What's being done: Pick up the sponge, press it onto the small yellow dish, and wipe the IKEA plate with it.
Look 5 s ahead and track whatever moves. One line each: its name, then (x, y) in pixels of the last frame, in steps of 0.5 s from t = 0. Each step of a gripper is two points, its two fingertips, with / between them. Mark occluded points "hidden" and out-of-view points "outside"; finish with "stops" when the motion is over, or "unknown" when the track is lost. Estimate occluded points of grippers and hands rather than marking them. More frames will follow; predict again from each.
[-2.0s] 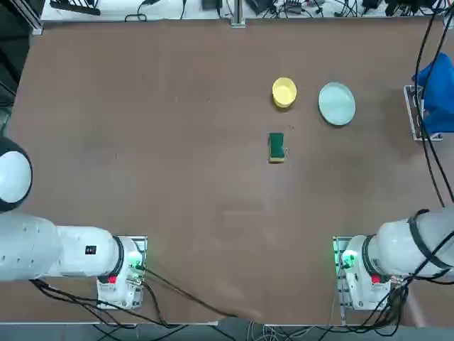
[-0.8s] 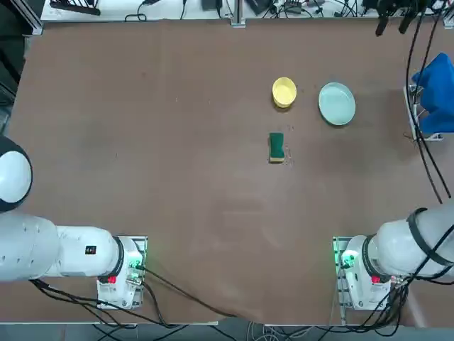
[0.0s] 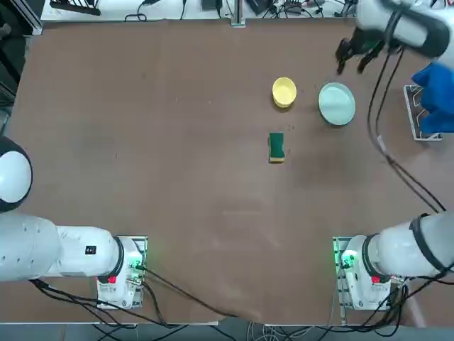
green and yellow sponge: (277, 147) (277, 147) (277, 147) (277, 147) (277, 147) (277, 147) (277, 148) (276, 146) (279, 131) (285, 107) (291, 86)
right gripper: (339, 73)/(360, 72) (304, 109)/(321, 109) (286, 129)/(302, 130) (272, 144)/(289, 145) (269, 151)/(286, 151) (268, 153)/(285, 153) (271, 153)/(282, 153) (271, 151)/(280, 151) (274, 135)/(284, 136) (280, 111)/(289, 112) (287, 90)/(296, 91)

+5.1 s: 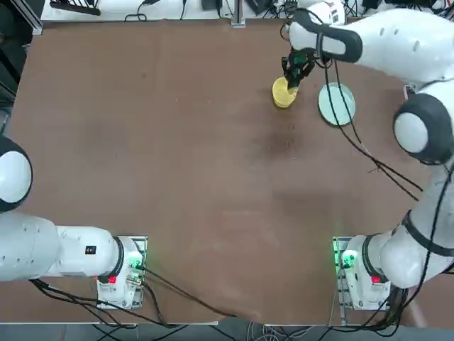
green and yellow sponge: (293, 80) (289, 84) (288, 87) (286, 91) (286, 92) (285, 93) (284, 94) (284, 94) (284, 93) (284, 90) (289, 69)
right gripper: (289, 85)/(297, 86) (285, 90)/(294, 90) (284, 92)/(292, 93) (282, 95)/(291, 96) (282, 97)/(291, 97) (281, 98)/(290, 99) (281, 99)/(289, 99) (281, 99)/(289, 100) (281, 98)/(289, 98) (280, 94)/(289, 94) (285, 72)/(294, 74)

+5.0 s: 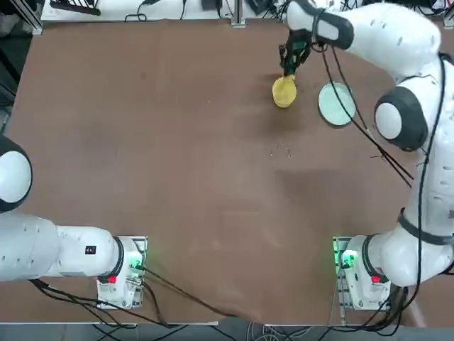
green and yellow sponge: (289, 69) (312, 59) (328, 72) (331, 96) (333, 100) (336, 103) (340, 104) (345, 105) (344, 103) (338, 96) (332, 90)
right gripper: (285, 72)/(294, 74) (309, 61)/(318, 63) (325, 75)/(333, 77) (328, 100)/(336, 103) (331, 105)/(338, 107) (333, 108)/(341, 110) (337, 109)/(345, 112) (342, 110)/(349, 113) (342, 107)/(349, 110) (335, 101)/(343, 103) (329, 94)/(337, 97)

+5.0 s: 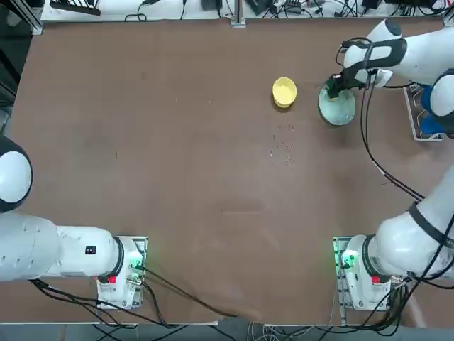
green and yellow sponge: (332, 90) (329, 95) (326, 100) (331, 103) (337, 105) (344, 107) (342, 101) (337, 92) (334, 88) (331, 83) (327, 86)
right gripper: (329, 94)/(337, 97) (325, 99)/(333, 102) (322, 105)/(329, 107) (326, 107)/(334, 110) (333, 110)/(341, 113) (340, 112)/(348, 115) (338, 106)/(346, 109) (333, 97)/(341, 101) (330, 92)/(338, 96) (327, 88)/(334, 91) (323, 91)/(331, 94)

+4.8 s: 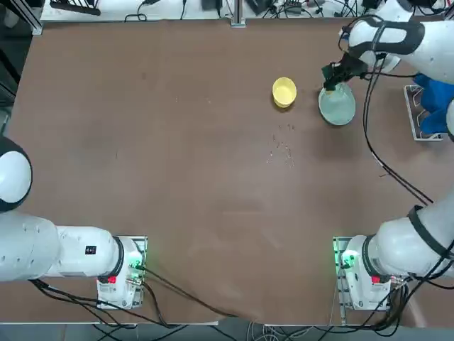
green and yellow sponge: (329, 80) (325, 92) (307, 110) (294, 124) (288, 133) (282, 141) (279, 146) stops
right gripper: (325, 85)/(333, 89) (321, 97)/(328, 100) (303, 115)/(311, 118) (289, 129)/(298, 132) (283, 138)/(293, 140) (277, 147)/(287, 149) (272, 149)/(287, 151) (271, 135)/(288, 137) (276, 106)/(293, 111) (290, 69)/(307, 76) (315, 39)/(334, 47)

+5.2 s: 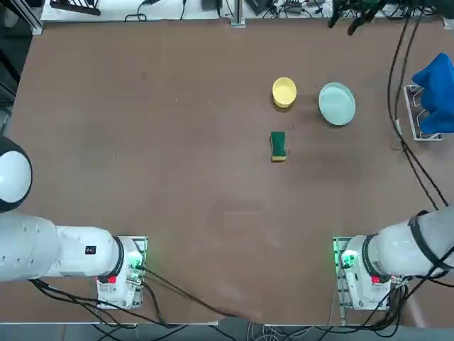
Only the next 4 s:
right gripper: (330, 26)/(350, 34) (355, 16)/(375, 20) (362, 14)/(382, 14) stops

